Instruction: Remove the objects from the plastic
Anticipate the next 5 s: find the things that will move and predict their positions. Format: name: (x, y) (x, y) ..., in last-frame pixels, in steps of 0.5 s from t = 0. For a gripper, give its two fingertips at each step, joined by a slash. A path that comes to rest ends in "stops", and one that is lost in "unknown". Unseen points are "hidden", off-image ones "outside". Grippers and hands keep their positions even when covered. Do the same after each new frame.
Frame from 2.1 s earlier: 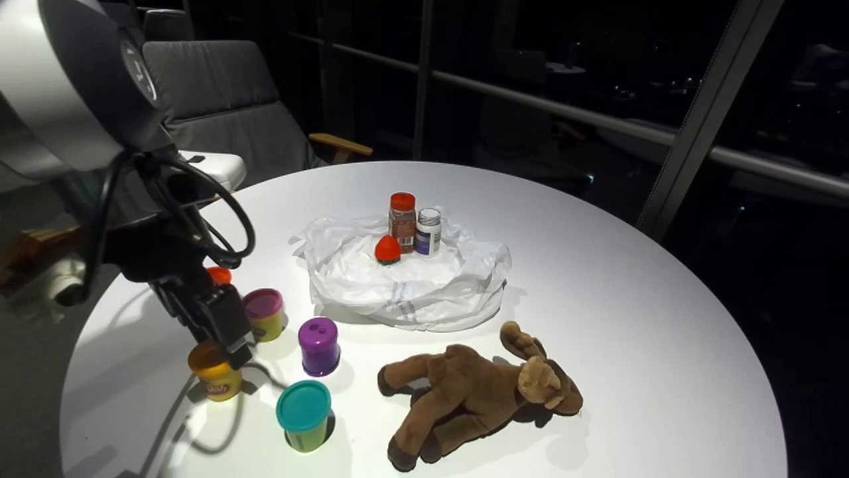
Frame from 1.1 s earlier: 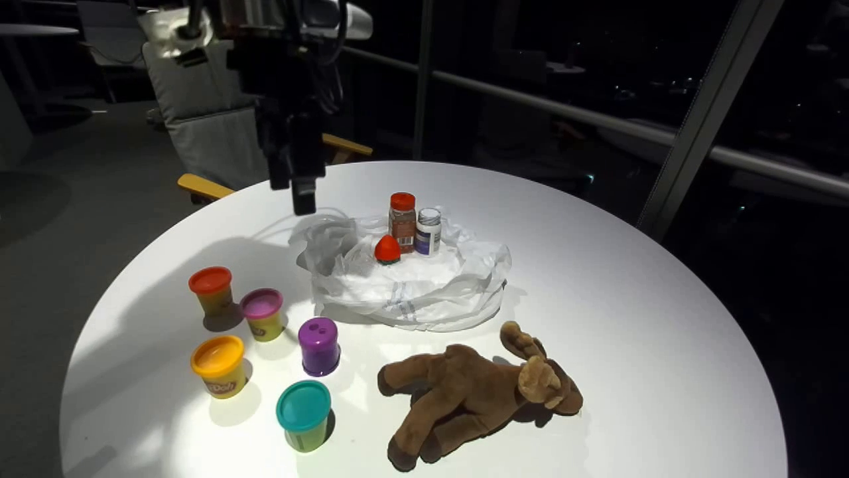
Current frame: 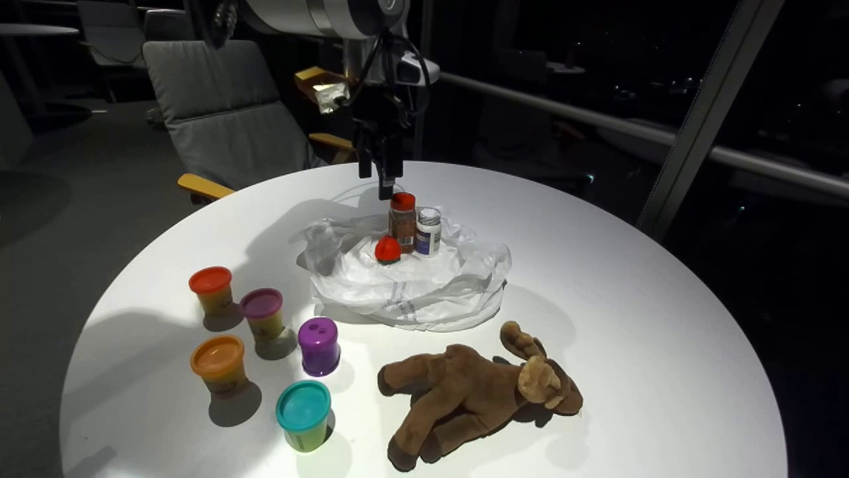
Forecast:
spice jar with red lid: (402, 223) (402, 223) (405, 223) (413, 213) (371, 159) (254, 209) (219, 234) (230, 246) stops
gripper: (387, 199)/(367, 179) (405, 209)/(386, 189) (413, 219)/(400, 205) (424, 208)/(413, 197) (383, 147)/(371, 139) (265, 191)/(250, 186) (217, 222)/(202, 215) (246, 224)/(223, 212) (306, 190)/(280, 175) (361, 229)/(334, 213) (396, 258)/(372, 241)

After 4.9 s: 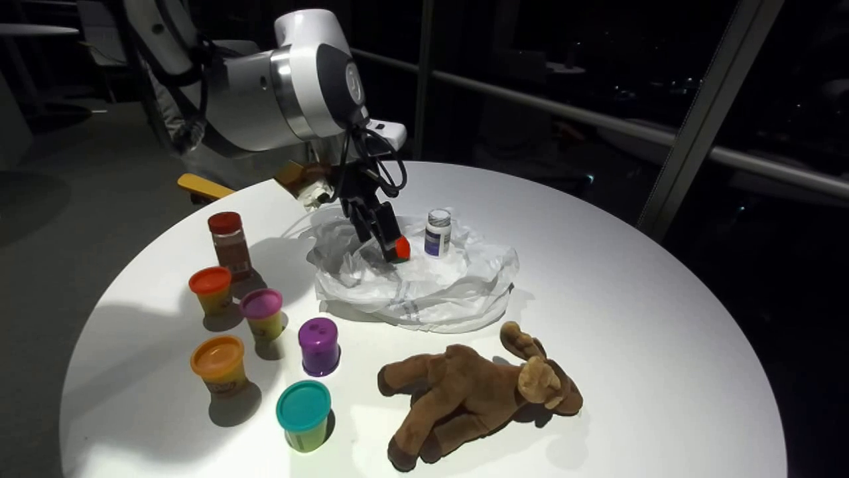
red toy strawberry: (397, 248) (397, 248) (397, 248) (399, 249) (405, 248) (421, 278) (435, 309) (434, 344) (434, 351) stops
gripper: (391, 258)/(366, 241) (419, 256)/(395, 239) (410, 261)/(387, 244) (400, 260)/(388, 250) (407, 250)/(395, 241) (421, 239)/(407, 228) (435, 328)/(423, 310) (438, 366)/(423, 339) (480, 233)/(450, 207) (431, 203)/(409, 178) (438, 230)/(418, 207)

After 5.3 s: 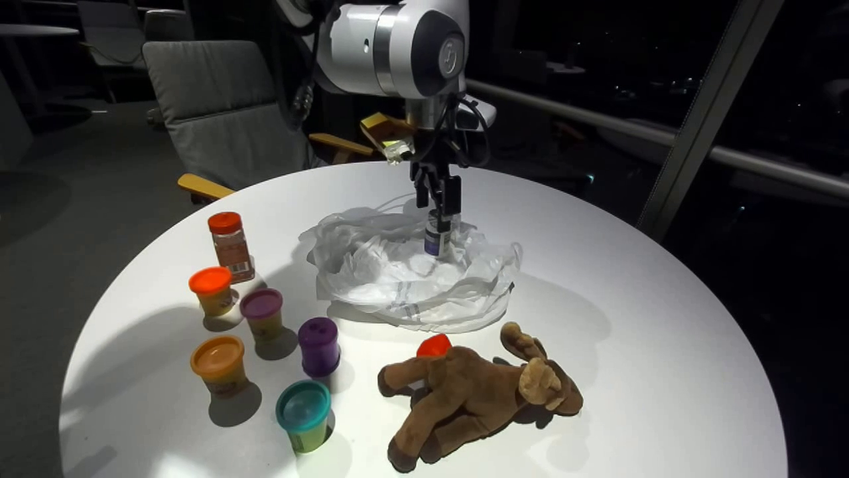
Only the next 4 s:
white bottle with purple label: (438, 232) (438, 231) (442, 214) (481, 228) (515, 248) (518, 304) (521, 310) (525, 316) (527, 320)
gripper: (444, 231)/(424, 209) (450, 235)/(437, 222) (454, 211)/(442, 199) (502, 164)/(487, 154) (531, 249)/(515, 234) (530, 306)/(518, 286) (547, 322)/(532, 290) (558, 226)/(511, 198) (437, 71)/(372, 75)

